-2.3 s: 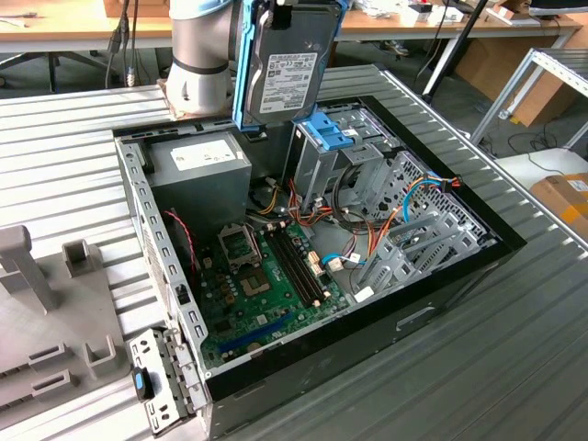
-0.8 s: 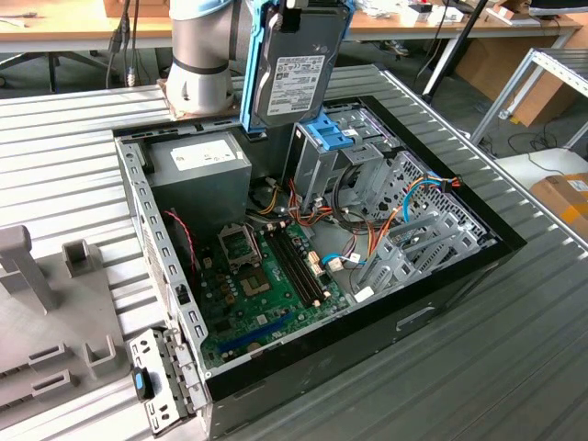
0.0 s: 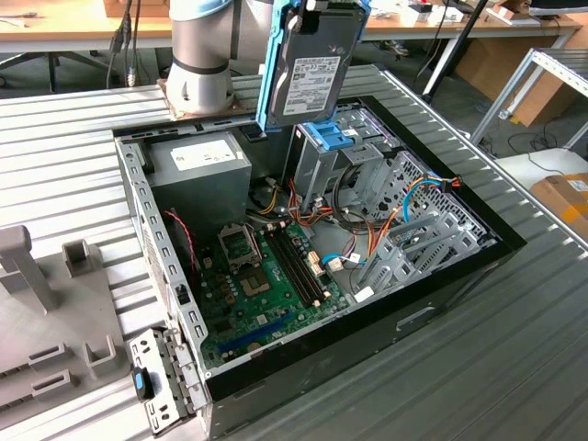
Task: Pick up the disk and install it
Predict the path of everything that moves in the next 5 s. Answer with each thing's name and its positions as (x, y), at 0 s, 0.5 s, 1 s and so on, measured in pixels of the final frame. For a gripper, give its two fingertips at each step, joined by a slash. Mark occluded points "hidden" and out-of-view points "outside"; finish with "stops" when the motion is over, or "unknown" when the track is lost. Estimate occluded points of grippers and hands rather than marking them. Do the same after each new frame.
hard disk in blue caddy: (311, 67) (321, 69) (332, 72) (343, 76) (354, 80) (365, 83) (374, 87) (382, 91) (390, 95) (397, 98) (399, 99)
gripper: (293, 19)/(305, 32) (307, 21)/(319, 34) (324, 27)/(337, 40) (337, 32)/(350, 45) (347, 36)/(360, 49) (353, 38)/(367, 52) (364, 44)/(378, 57) (372, 47)/(386, 61) (382, 52)/(397, 66) (389, 56)/(404, 70) (393, 59)/(408, 73)

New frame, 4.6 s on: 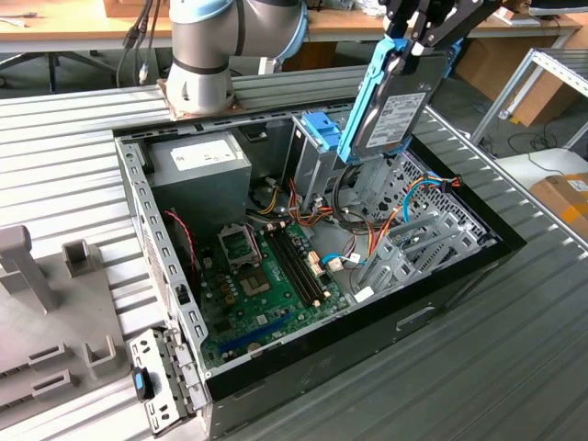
hard disk in blue caddy: (398, 98) (399, 99) (400, 100) (403, 103) (407, 106) (410, 108) (411, 109) (411, 109) (411, 110) stops
gripper: (391, 57)/(406, 71) (393, 59)/(408, 73) (393, 59)/(408, 73) (394, 59)/(409, 73) (398, 62)/(413, 76) (405, 67)/(420, 82) (405, 67)/(421, 82) stops

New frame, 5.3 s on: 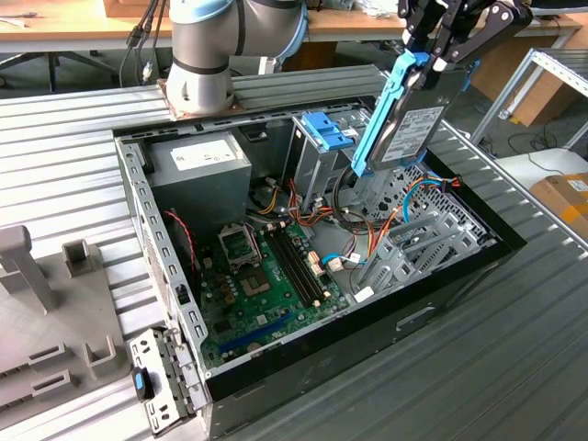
hard disk in blue caddy: (414, 113) (416, 114) (418, 116) (419, 117) (420, 118) (421, 118) (421, 118) (422, 118) (423, 121) (424, 125) (423, 133)
gripper: (409, 70)/(425, 85) (409, 71)/(425, 86) (412, 73)/(428, 88) (414, 74)/(430, 90) (416, 76)/(432, 91) (416, 76)/(432, 91) (416, 76)/(433, 91) (417, 76)/(434, 91) (421, 79)/(438, 95) (417, 83)/(434, 99) (417, 88)/(434, 105)

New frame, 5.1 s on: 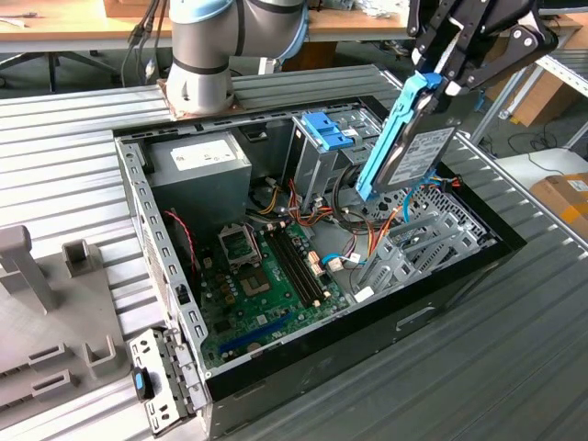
hard disk in blue caddy: (423, 135) (433, 151) (443, 168) (454, 173) (461, 176) (462, 178) (470, 176) (469, 178) (467, 181) (465, 183) (463, 186)
gripper: (418, 90)/(435, 107) (430, 106)/(448, 124) (444, 124)/(463, 143) (464, 129)/(484, 148) (461, 134)/(481, 153) (465, 134)/(484, 153) (474, 134)/(493, 152) (472, 133)/(490, 152) (469, 139)/(488, 157) (467, 142)/(485, 160) (465, 144)/(483, 162)

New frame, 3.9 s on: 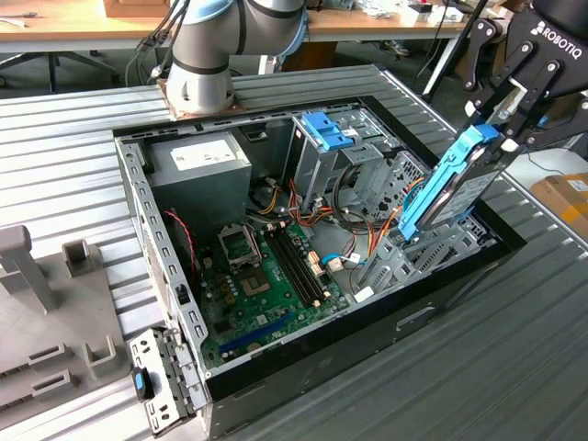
hard disk in blue caddy: (468, 180) (465, 183) (463, 185) (461, 188) (459, 189) (458, 189) (458, 188) (456, 190) (453, 193) (450, 197) (447, 201)
gripper: (470, 137)/(488, 156) (467, 141)/(486, 160) (465, 143)/(483, 162) (462, 148)/(480, 166) (461, 149)/(478, 168) (460, 149)/(478, 168) (459, 148)/(477, 167) (457, 151)/(474, 170) (454, 155)/(472, 173) (454, 156)/(471, 174) (450, 162)/(467, 180)

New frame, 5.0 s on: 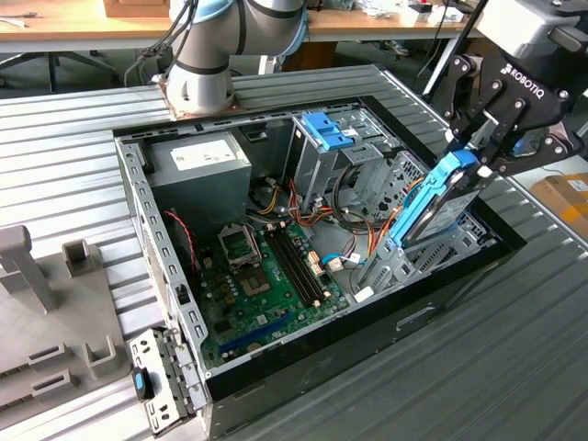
hard disk in blue caddy: (447, 201) (444, 205) (441, 208) (437, 212) (434, 215) (431, 219) (429, 222) (426, 226) (409, 248) (401, 257) (401, 257)
gripper: (450, 162)/(467, 180) (449, 164)/(466, 182) (446, 168)/(463, 186) (440, 177)/(456, 195) (437, 181)/(453, 199) (432, 189)/(447, 206) (429, 193)/(444, 211) (429, 193)/(444, 211) (427, 191)/(446, 213) (428, 191)/(447, 213) (433, 186)/(452, 208)

